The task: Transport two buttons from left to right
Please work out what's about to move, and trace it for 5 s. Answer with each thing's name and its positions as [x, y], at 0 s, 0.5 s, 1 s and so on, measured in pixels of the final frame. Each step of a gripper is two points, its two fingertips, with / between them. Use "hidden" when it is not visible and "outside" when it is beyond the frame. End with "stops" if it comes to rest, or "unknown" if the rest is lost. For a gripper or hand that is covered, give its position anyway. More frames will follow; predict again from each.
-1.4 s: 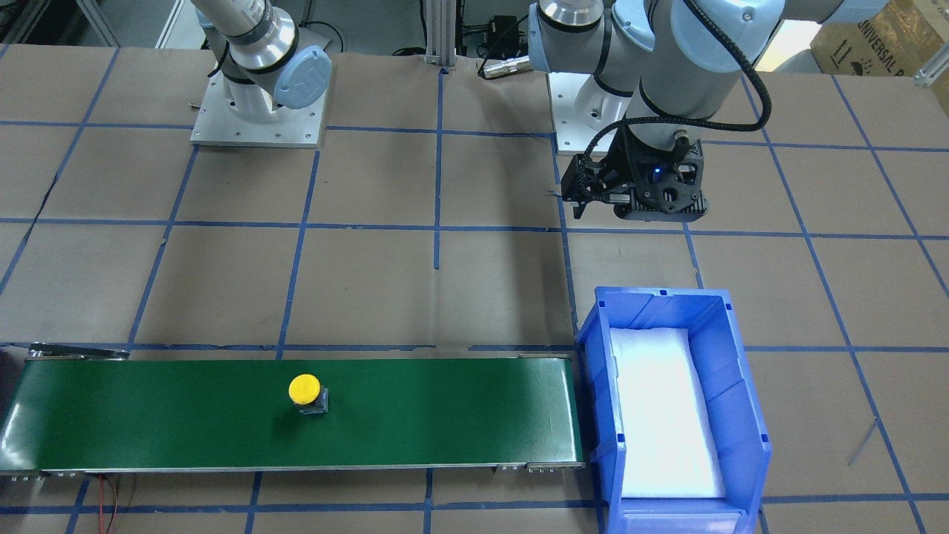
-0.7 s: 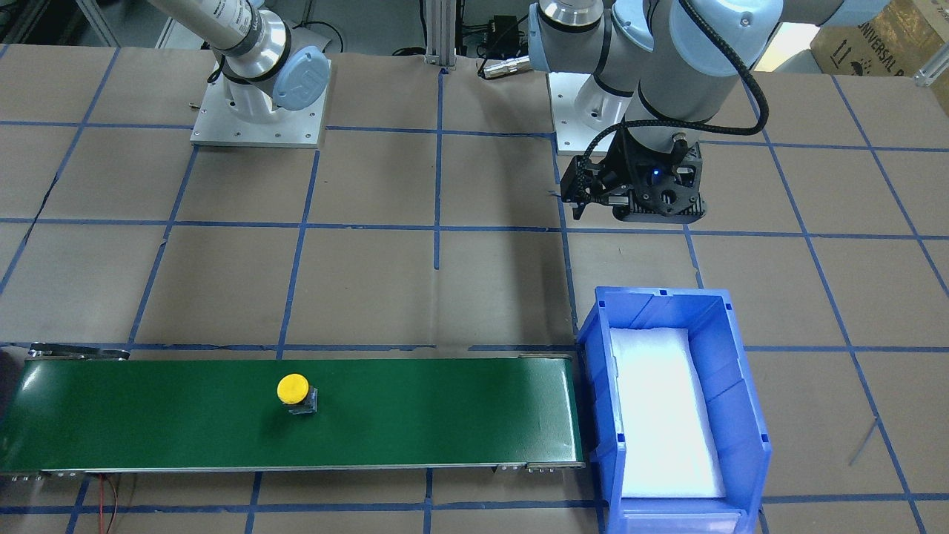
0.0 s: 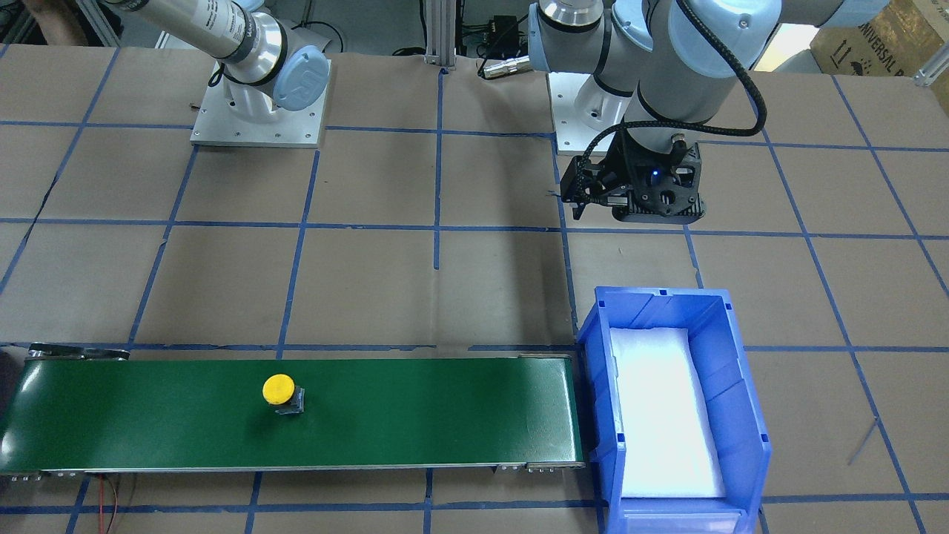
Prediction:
yellow push button: [283, 393] [274, 393] [265, 393] [256, 393] [247, 393] [239, 393] [229, 393] [218, 393] [207, 393] [197, 394] [187, 395]
robot's right gripper: outside outside outside outside outside [119, 332]/[43, 331] [150, 337]/[78, 338] [152, 346]/[80, 347] [169, 373]/[98, 374] [199, 385]/[130, 386] [210, 390]/[144, 390]

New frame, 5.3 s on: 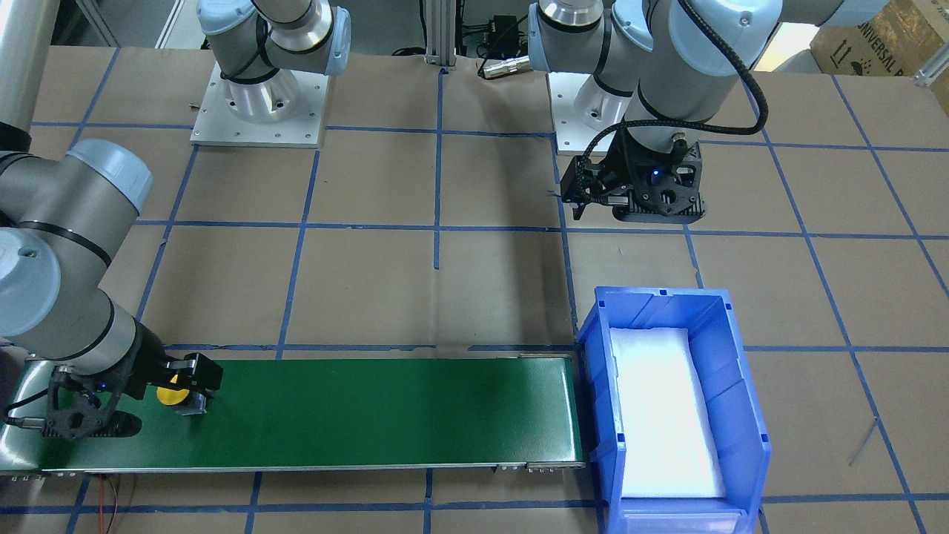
yellow push button: [181, 396] [158, 399] [135, 401] hidden hidden hidden hidden hidden hidden hidden hidden
robot's right gripper: [212, 391]/[146, 391] [201, 392]/[151, 393] [165, 399]/[137, 400] outside outside outside outside outside outside outside outside

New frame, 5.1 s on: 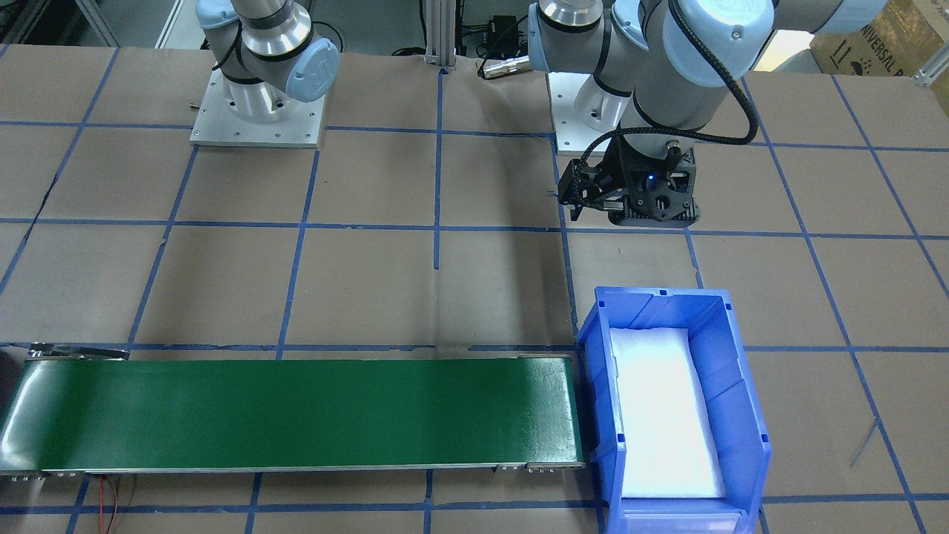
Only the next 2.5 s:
robot's left gripper: [637, 218]/[576, 216] [637, 218]/[575, 216] [640, 212]/[576, 210] [633, 194]/[564, 190] stops
robot's right gripper: outside [8, 217]/outside [201, 205]/[114, 215] [274, 214]/[198, 215] [258, 223]/[180, 223] [251, 227]/[171, 225]

